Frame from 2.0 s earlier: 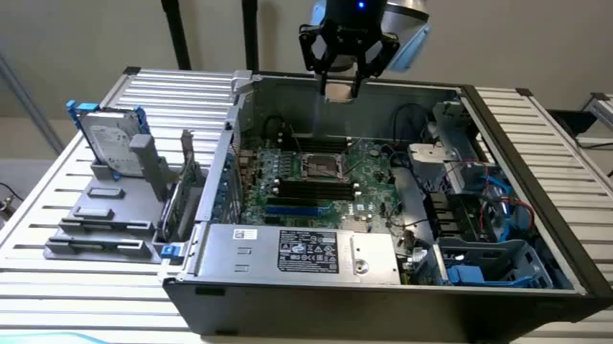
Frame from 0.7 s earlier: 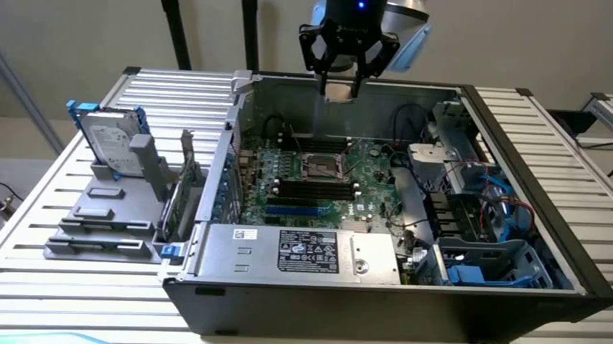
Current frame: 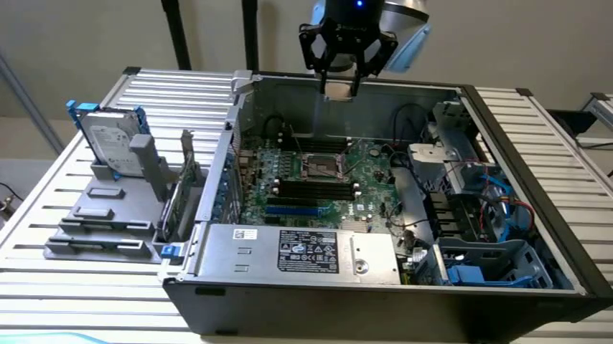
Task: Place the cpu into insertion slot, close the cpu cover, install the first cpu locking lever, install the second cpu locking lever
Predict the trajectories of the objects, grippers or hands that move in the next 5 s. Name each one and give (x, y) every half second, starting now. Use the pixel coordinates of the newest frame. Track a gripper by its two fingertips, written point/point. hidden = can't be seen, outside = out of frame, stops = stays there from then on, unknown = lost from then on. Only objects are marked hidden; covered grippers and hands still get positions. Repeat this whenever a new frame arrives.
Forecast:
gripper: (350, 94)/(323, 92) (349, 94)/(322, 91) (349, 96)/(323, 92) (349, 98)/(323, 93) (349, 100)/(323, 94) (349, 101)/(324, 94) (349, 103)/(325, 95) (349, 105)/(325, 96) (348, 107)/(326, 97) stops

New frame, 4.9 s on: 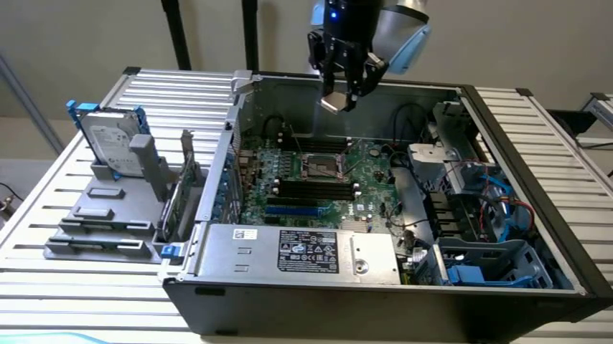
silver cpu chip: (335, 102) (335, 103) (334, 105) (334, 106) (334, 107) (334, 109) (335, 110) (335, 112) (335, 114) (335, 118) (334, 122)
gripper: (347, 110)/(328, 98) (347, 112)/(329, 99) (346, 114)/(330, 100) (345, 115)/(331, 102) (344, 117)/(332, 103) (343, 119)/(333, 105) (342, 121)/(334, 106) (341, 123)/(335, 108) (339, 125)/(336, 110) (338, 130)/(336, 115) (337, 135)/(334, 119)

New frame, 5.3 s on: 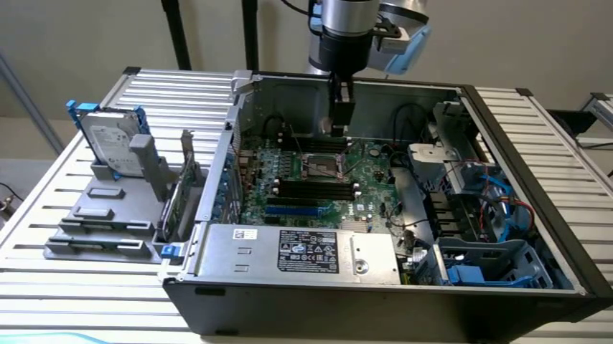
silver cpu chip: (333, 125) (332, 130) (331, 134) (330, 139) (329, 143) (328, 148) (327, 152) (326, 156) (325, 159) stops
gripper: (335, 137)/(333, 122) (332, 141)/(330, 126) (330, 145)/(329, 130) (330, 150)/(328, 135) (329, 155)/(328, 139) (329, 159)/(327, 144) (328, 163)/(327, 148) (327, 167)/(325, 151) (326, 171)/(324, 155) (325, 174)/(323, 158) (323, 176)/(322, 160)

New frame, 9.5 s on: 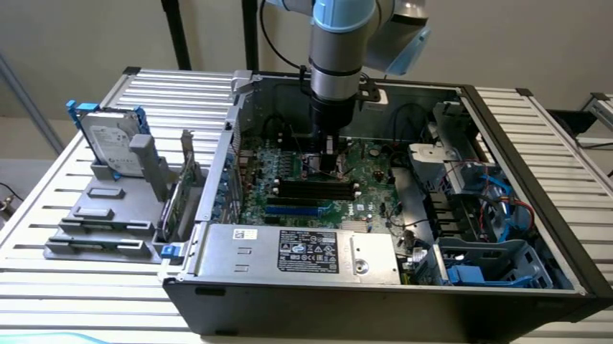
gripper: (323, 179)/(323, 163) (323, 179)/(323, 163) (323, 179)/(323, 161) (323, 176)/(323, 158) (322, 170)/(322, 153) (312, 165)/(312, 155) (301, 161)/(301, 159) stops

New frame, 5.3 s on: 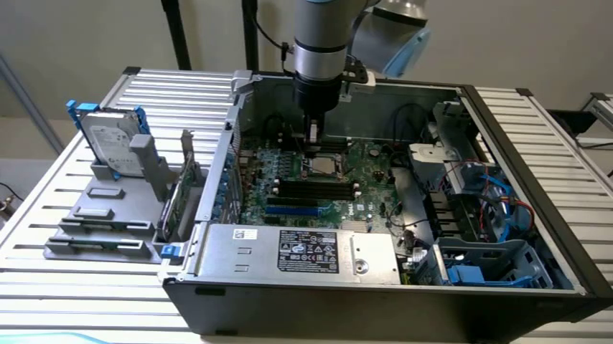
gripper: (308, 159)/(308, 159) (320, 157)/(320, 156) (332, 151)/(332, 151) (345, 147)/(345, 147) (358, 147)/(358, 147) (370, 147)/(370, 147) (378, 150)/(378, 150) (377, 154)/(377, 154) (370, 157)/(370, 157) (365, 156)/(365, 156) (357, 155)/(357, 155)

